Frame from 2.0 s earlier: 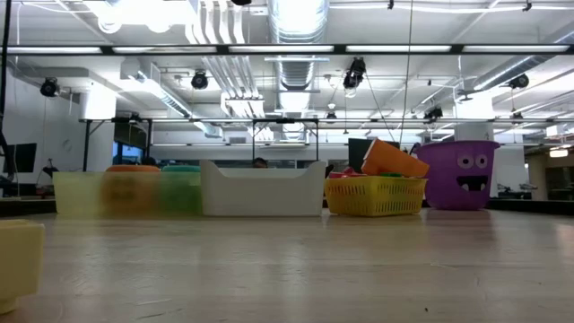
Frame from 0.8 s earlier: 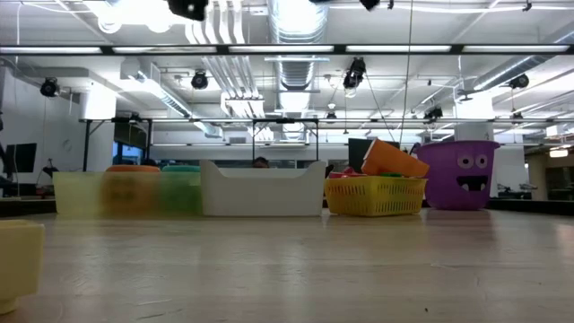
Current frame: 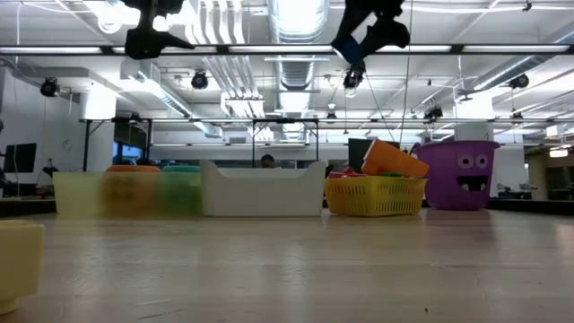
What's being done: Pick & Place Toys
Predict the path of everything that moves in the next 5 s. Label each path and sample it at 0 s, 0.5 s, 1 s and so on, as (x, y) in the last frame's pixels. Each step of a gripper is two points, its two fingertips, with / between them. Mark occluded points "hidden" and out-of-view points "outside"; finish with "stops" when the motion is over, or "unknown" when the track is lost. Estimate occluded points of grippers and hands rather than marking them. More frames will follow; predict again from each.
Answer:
dark blue block: (346, 50) (370, 89) (361, 117) (357, 136) (358, 152) (364, 165) stops
robot's left gripper: (194, 49)/outside (194, 49)/outside (194, 51)/outside (194, 51)/outside (194, 52)/(210, 1) (194, 52)/(210, 1) (194, 52)/(210, 1) (194, 52)/(210, 1) (184, 51)/outside (165, 57)/(185, 2) (122, 52)/outside
robot's right gripper: (337, 45)/(352, 61) (370, 86)/(368, 95) (365, 118)/(349, 120) (361, 143)/(341, 142) (368, 158)/(345, 155) (374, 173)/(350, 168) (378, 174)/(349, 167) (382, 174)/(348, 165) (370, 149)/(341, 143) (372, 143)/(345, 137) (361, 105)/(348, 103)

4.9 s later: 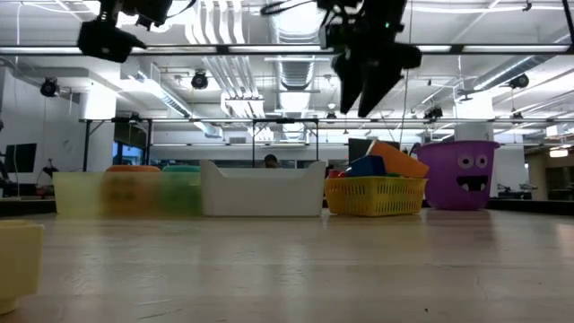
robot's left gripper: (145, 49)/outside outside/(28, 61) outside outside outside outside outside outside outside (193, 20)/outside outside
robot's right gripper: (361, 118)/(344, 114) (346, 56)/(343, 65) (347, 59)/(342, 66) (350, 52)/(343, 62) (350, 49)/(345, 61) (349, 48)/(345, 61) (348, 46)/(346, 62) (348, 44)/(346, 61) (333, 1)/(328, 25) outside outside

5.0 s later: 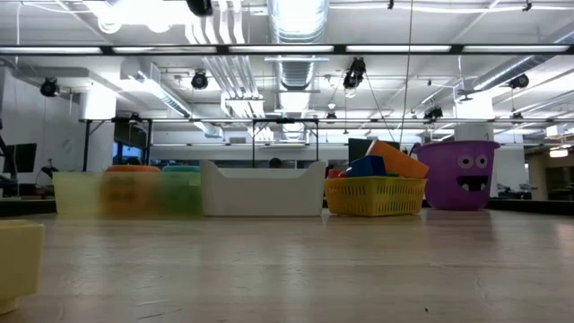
teal block: hidden hidden hidden hidden hidden hidden hidden (349, 115) (352, 141) (355, 167) hidden
robot's left gripper: outside outside outside outside (258, 20)/outside (248, 41)/outside (244, 46)/outside (242, 51)/(250, 3) (240, 55)/(249, 7) stops
robot's right gripper: outside outside outside outside outside outside (328, 55)/(339, 62) (340, 123)/(351, 126) (360, 153)/(371, 156) (366, 161)/(377, 164) (363, 168)/(374, 171)

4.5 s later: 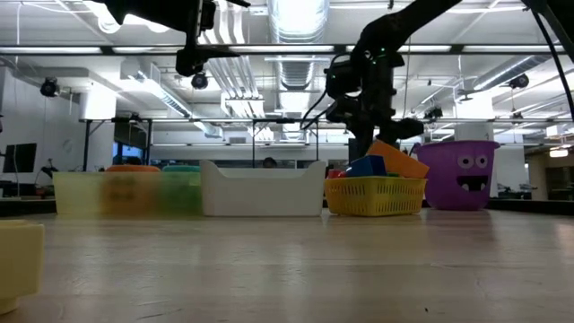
robot's left gripper: (240, 55)/(249, 8) (240, 55)/(249, 8) (240, 55)/(249, 8) (240, 55)/(249, 8) (240, 55)/(249, 8) (240, 55)/(249, 8) (240, 55)/(249, 8) (240, 55)/(249, 8) (240, 55)/(249, 8) (240, 55)/(249, 8) (231, 56)/(237, 4)
robot's right gripper: (366, 161)/(377, 164) (363, 168)/(374, 171) (364, 173)/(375, 176) (365, 176)/(376, 179) (363, 177)/(374, 180) (365, 179)/(376, 182) (359, 176)/(381, 183) (357, 175)/(383, 184) (357, 173)/(383, 182) (354, 164)/(379, 171) (344, 143)/(368, 153)

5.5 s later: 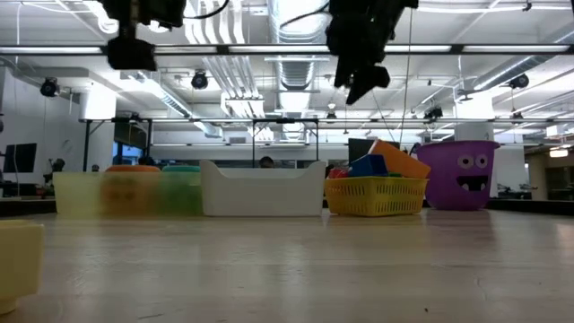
robot's left gripper: (156, 71)/(163, 20) outside/(62, 47) outside outside outside outside outside outside outside outside outside
robot's right gripper: (336, 87)/(348, 103) (356, 43)/(356, 64) (373, 43)/(371, 70) outside/(344, 34) outside/(340, 14) outside/(341, 15) outside/(341, 15) outside outside outside outside

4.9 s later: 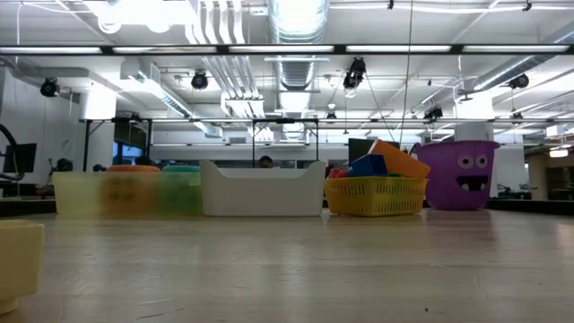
grey-green toy: hidden hidden hidden hidden hidden hidden hidden (331, 82) (352, 142) (349, 161) (350, 164)
robot's left gripper: outside outside outside outside outside outside outside (150, 43)/outside (142, 48)/outside stops
robot's right gripper: outside outside outside outside outside outside outside (331, 86)/(330, 91) (356, 147)/(352, 149) (355, 166)/(350, 167) (355, 169)/(350, 170)

